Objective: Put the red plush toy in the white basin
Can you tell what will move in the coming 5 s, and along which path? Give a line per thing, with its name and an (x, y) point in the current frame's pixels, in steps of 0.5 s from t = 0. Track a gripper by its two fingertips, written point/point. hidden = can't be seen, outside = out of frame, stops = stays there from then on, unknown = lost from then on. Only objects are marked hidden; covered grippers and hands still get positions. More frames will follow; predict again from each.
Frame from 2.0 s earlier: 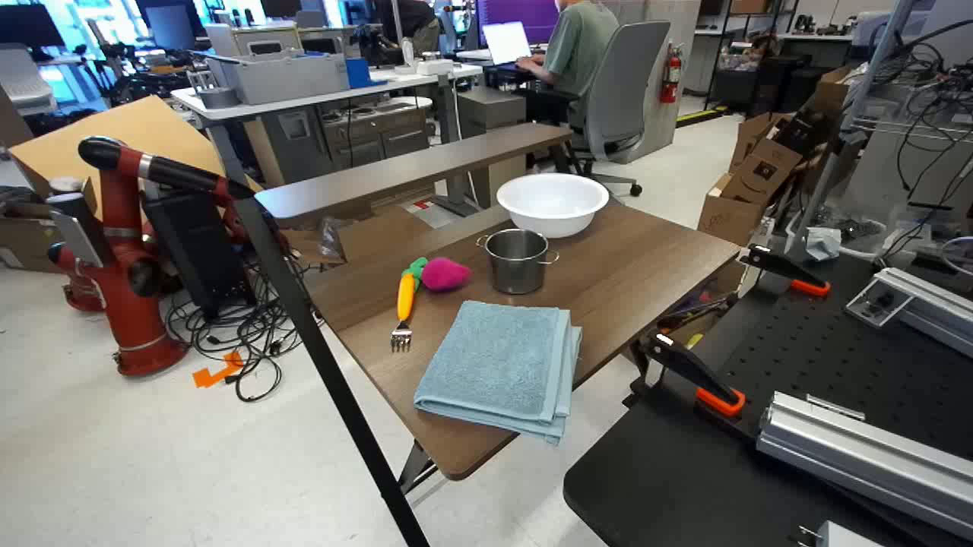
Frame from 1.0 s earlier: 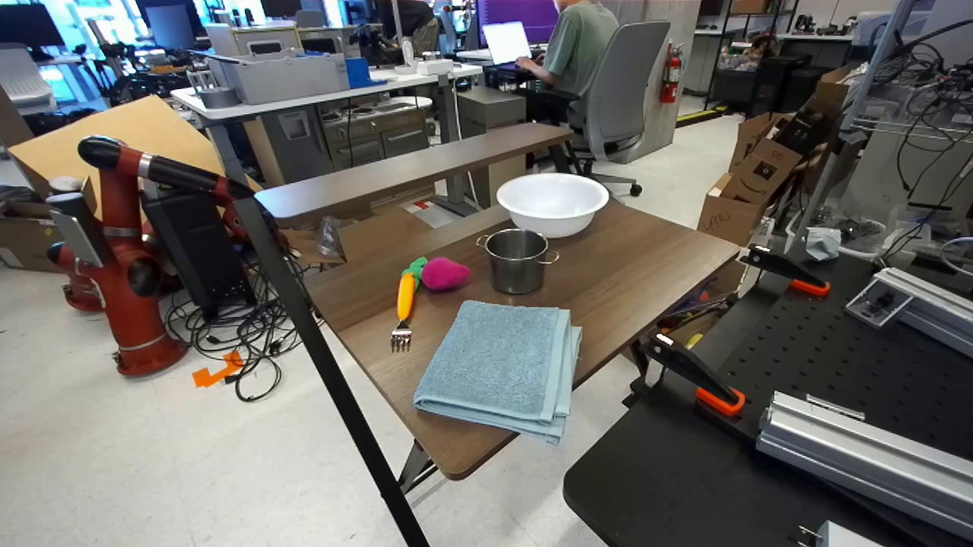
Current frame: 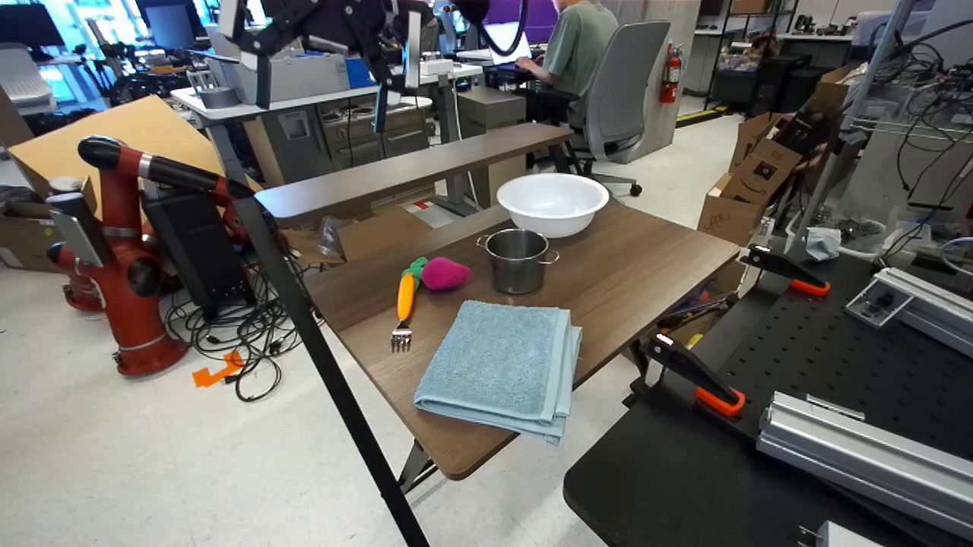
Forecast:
red plush radish with green leaves: (439, 273) (439, 273) (439, 273) (439, 273) (439, 273) (439, 273) (439, 273) (439, 274) (441, 275) (440, 278) (413, 272)
gripper: (378, 133)/(274, 112) (364, 196)/(277, 183) (396, 208)/(322, 204) (430, 226)/(366, 226) (450, 246)/(391, 247) (465, 253)/(411, 251) (481, 262)/(430, 260) (487, 268)/(439, 264) (473, 271)/(443, 268) (453, 273)/(450, 273) (423, 269)/(420, 269)

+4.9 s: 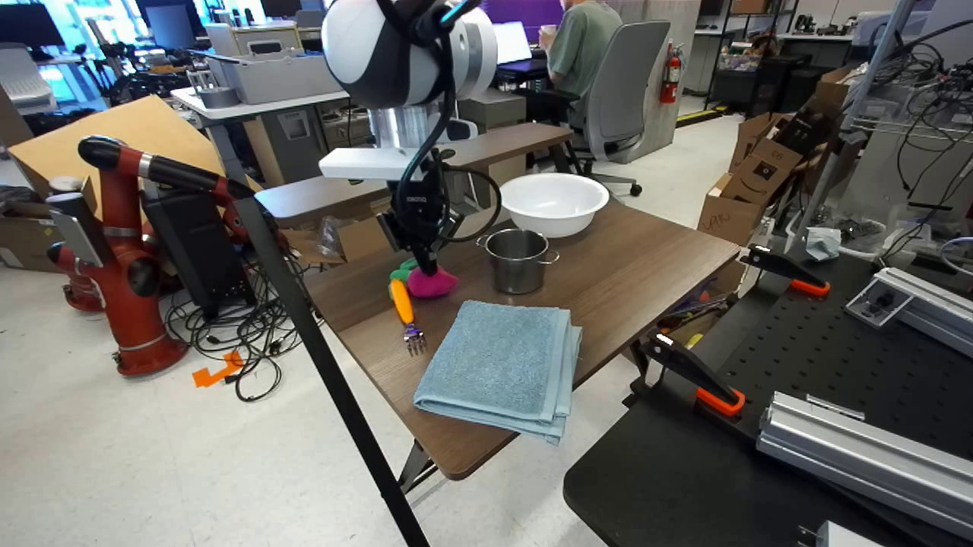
red plush radish with green leaves: (424, 281) (385, 245) (392, 207) (471, 188) (508, 169) (531, 181) (537, 186) (542, 190) (537, 199) (525, 202) (523, 203)
gripper: (433, 273)/(430, 273) (402, 240)/(398, 240) (409, 197)/(405, 196) (486, 179)/(483, 179) (523, 161)/(520, 160) (544, 173)/(541, 172) (548, 182)/(545, 182) (554, 183)/(552, 183) (549, 195)/(547, 194) (542, 203)/(539, 202) (548, 201)/(524, 194)

